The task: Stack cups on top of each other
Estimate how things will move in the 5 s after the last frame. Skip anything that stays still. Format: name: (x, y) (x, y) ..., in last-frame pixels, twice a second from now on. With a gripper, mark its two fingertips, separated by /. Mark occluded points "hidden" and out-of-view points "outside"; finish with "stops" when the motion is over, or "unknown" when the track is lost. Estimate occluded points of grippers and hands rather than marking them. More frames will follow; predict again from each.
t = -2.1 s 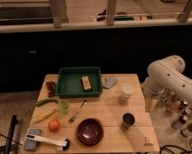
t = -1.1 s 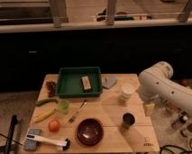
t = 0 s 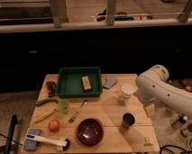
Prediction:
robot's right gripper: (149, 116)/(135, 97) (149, 116)/(134, 98) (149, 117)/(132, 99) (149, 117)/(131, 101) (149, 117)/(130, 102) (149, 117)/(129, 104) (148, 117)/(128, 105) (148, 116)/(126, 107) (147, 116)/(126, 108) (147, 116)/(125, 110) (144, 116)/(123, 111)

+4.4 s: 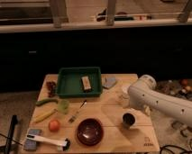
dark metal cup: (128, 121) (128, 121) (128, 121) (128, 121) (128, 121) (128, 121) (128, 121) (126, 120) (124, 118) (121, 116) (119, 114)
robot's right gripper: (147, 116)/(125, 109) (146, 116)/(124, 111) (142, 118)/(120, 114) (140, 122)/(119, 119) (138, 123)/(117, 122) (137, 124)/(116, 123) (134, 124)/(117, 124) (128, 125)/(123, 126) (126, 126)/(124, 126) (126, 126)/(125, 126) (127, 122)/(122, 122)

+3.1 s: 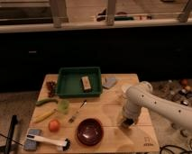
dark metal cup: (128, 121) (125, 119) (123, 117) (121, 115) (119, 114) (117, 112) (115, 110) (112, 108) (110, 106) (108, 104) (106, 102)
robot's right gripper: (133, 125)/(118, 125) (127, 125)/(124, 125) (126, 126)/(124, 126) (126, 126)/(124, 126) (127, 121)/(122, 121) (125, 117)/(120, 118) (120, 113)/(118, 113) (117, 110)/(114, 110) (114, 108)/(112, 108) (111, 107)/(108, 107) (106, 106)/(103, 106)

